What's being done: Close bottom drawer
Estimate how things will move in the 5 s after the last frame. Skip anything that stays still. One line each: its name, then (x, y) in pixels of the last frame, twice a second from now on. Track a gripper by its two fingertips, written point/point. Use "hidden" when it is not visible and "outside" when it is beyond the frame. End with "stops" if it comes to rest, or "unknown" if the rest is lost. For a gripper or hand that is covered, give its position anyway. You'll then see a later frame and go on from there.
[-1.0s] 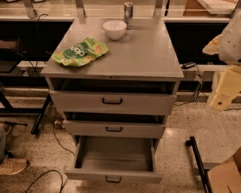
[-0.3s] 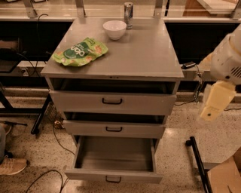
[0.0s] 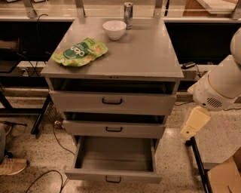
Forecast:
robot gripper with yellow fingers: (185, 137)/(181, 131) (183, 143)/(179, 137) (172, 158)/(169, 152) (160, 182)/(158, 176) (152, 191)/(151, 185) (150, 191)/(149, 187) (150, 191)/(150, 185) (148, 191)/(147, 185) (145, 191)/(145, 186) (143, 191)/(142, 186) (142, 190)/(142, 184)

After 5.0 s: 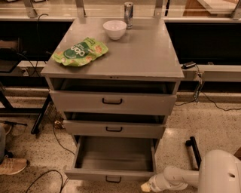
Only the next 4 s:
gray drawer with black handle: (114, 159) (115, 157) (115, 155) (115, 151) (115, 147) (115, 143) (116, 139) (116, 136) (116, 136)
robot gripper with yellow fingers: (142, 190)/(142, 184) (141, 185)/(141, 180) (139, 181)/(139, 176) (136, 176)/(136, 171) (133, 171)/(134, 166) (131, 166)/(132, 161) (128, 161)/(130, 156) (126, 154)/(127, 150) (125, 152)/(126, 148)

